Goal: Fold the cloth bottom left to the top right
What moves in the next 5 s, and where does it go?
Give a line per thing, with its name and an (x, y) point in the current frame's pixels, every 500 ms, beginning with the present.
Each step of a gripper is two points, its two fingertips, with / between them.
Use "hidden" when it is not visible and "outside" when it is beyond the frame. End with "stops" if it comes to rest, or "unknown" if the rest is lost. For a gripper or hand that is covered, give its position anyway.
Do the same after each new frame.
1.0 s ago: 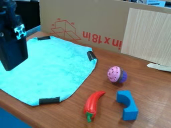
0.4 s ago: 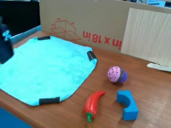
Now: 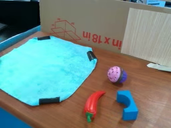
turquoise cloth with black tape: (43, 69) (43, 69) (43, 69) (43, 69) (43, 70) (44, 71) (44, 71) (50, 71) (57, 70) (63, 69) (70, 67)
black robot gripper: outside outside outside outside outside outside outside outside (42, 65)/(47, 64) (66, 59)/(70, 59) (79, 57)/(83, 56)

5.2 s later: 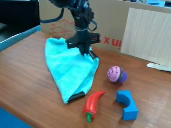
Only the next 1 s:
turquoise cloth with black tape: (72, 66) (76, 67) (76, 67)
black robot gripper: (83, 56)/(88, 55) (88, 59)/(93, 58) (84, 55)/(97, 52)

